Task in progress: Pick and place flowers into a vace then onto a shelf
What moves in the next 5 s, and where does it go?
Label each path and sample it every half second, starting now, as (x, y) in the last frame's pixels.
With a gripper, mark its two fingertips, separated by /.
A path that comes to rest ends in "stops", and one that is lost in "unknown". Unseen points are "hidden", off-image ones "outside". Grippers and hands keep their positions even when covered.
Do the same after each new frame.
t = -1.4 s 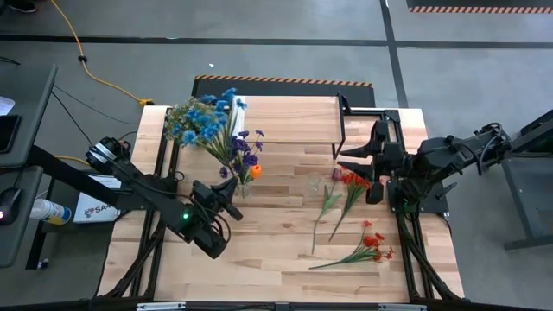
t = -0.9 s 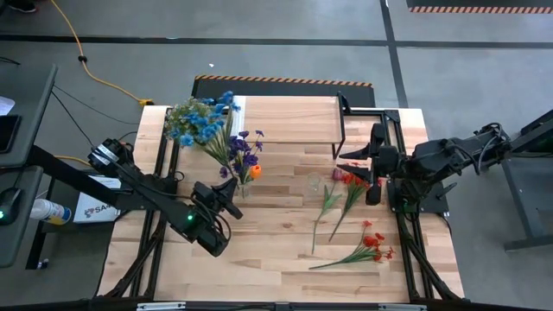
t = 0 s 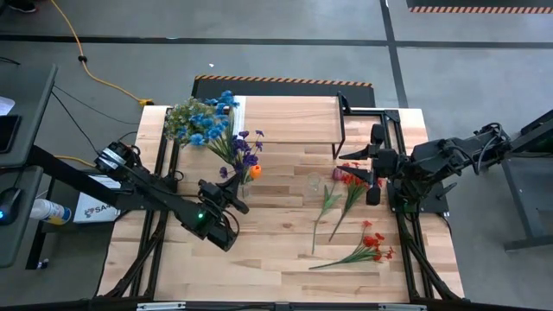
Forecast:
blue flower bunch: (210, 131) (214, 136) (217, 141) (221, 145) (221, 145) (220, 143) (213, 140) (225, 143) (223, 143) stops

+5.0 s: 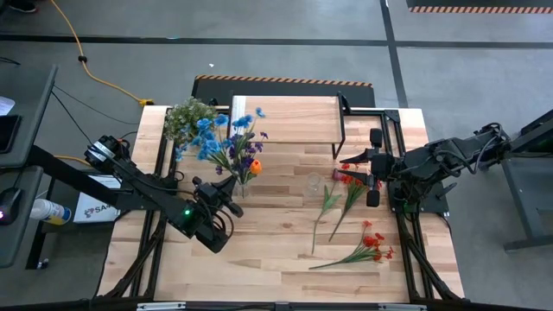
blue flower bunch: (219, 143) (217, 140) (216, 138) (217, 138) (221, 139) (223, 140) (226, 143) (231, 170) (235, 183) (235, 196) (236, 195)
robot's left gripper: (235, 174)/(237, 176) (234, 174)/(236, 175) (236, 171)/(238, 172) (237, 173)/(239, 174) (239, 175)/(241, 176) (238, 175)/(243, 178) (239, 176)/(246, 181) (241, 178)/(249, 184) (242, 180)/(251, 188) (237, 188)/(245, 197) (230, 185)/(239, 194)

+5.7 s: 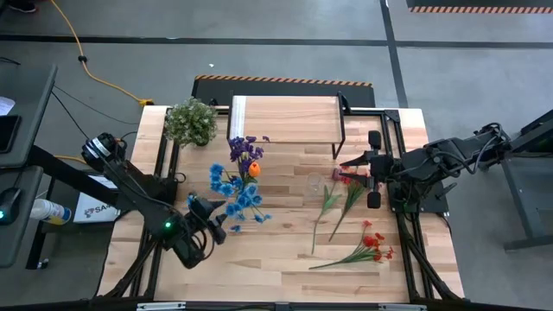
robot's left gripper: (226, 201)/(233, 210) (221, 220)/(227, 228) (221, 241)/(225, 248) (224, 249)/(228, 254) (223, 250)/(227, 256) (213, 257)/(218, 265) (204, 252)/(210, 260) (196, 249)/(203, 258) stops
robot's right gripper: (338, 174)/(338, 166) (336, 171)/(337, 163) (342, 171)/(343, 164) (356, 194)/(355, 189) (362, 194)/(363, 190) (348, 199)/(351, 197) (336, 218)/(340, 215) (323, 227)/(328, 225) (316, 228)/(321, 226) stops

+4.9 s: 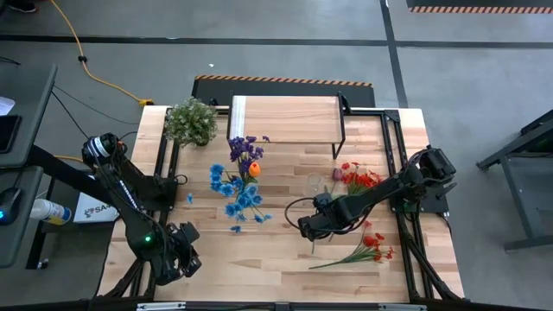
dark red tulip: (327, 204) (327, 204) (327, 204) (327, 204) (327, 204) (327, 204) (327, 204) (325, 204) (320, 204) (322, 205) (338, 203)
robot's right gripper: (315, 224)/(319, 223) (314, 224)/(319, 223) (310, 223)/(320, 220) (312, 224)/(324, 220) (311, 219)/(323, 216) (311, 213)/(322, 211) (317, 215)/(326, 213) (320, 215)/(324, 214) (322, 217)/(323, 217) (328, 218)/(328, 218) (340, 212)/(340, 212)

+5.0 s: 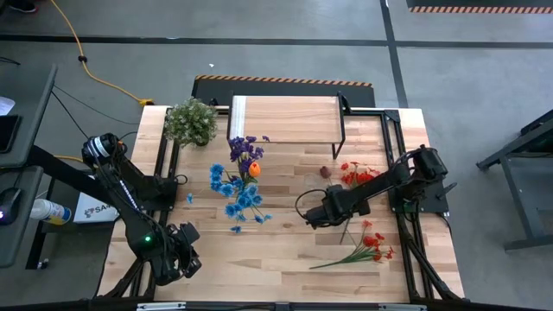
dark red tulip: (338, 203) (338, 204) (338, 202) (339, 200) (340, 198) (334, 174) (329, 151) (333, 130) (339, 110) (341, 99) (327, 127)
robot's right gripper: (340, 212)/(340, 212) (340, 214)/(340, 214) (345, 209)/(345, 209) (351, 210)/(351, 210) (345, 215)/(345, 215) (329, 208)/(329, 208) (321, 175)/(321, 175) (335, 138)/(335, 138) (341, 113)/(341, 113) (325, 117)/(325, 117) (315, 140)/(315, 140)

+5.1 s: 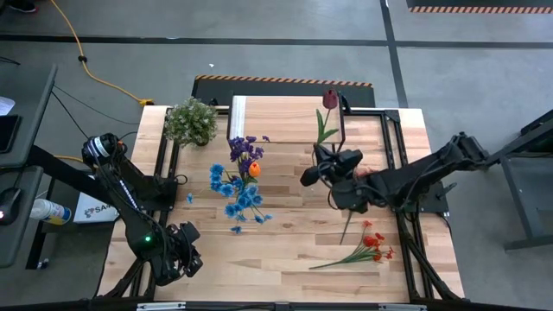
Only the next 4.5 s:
dark red tulip: (324, 133) (328, 146) (325, 152) (318, 151) (316, 146) (311, 149) (307, 153) (304, 156) stops
robot's right gripper: (315, 144)/(315, 144) (321, 152)/(321, 152) (315, 164)/(315, 164) (313, 153)/(313, 153) (311, 149)/(311, 149) (307, 152)/(307, 152) (301, 157)/(301, 157) (300, 159)/(300, 159) (299, 162)/(299, 162) (297, 164)/(297, 164)

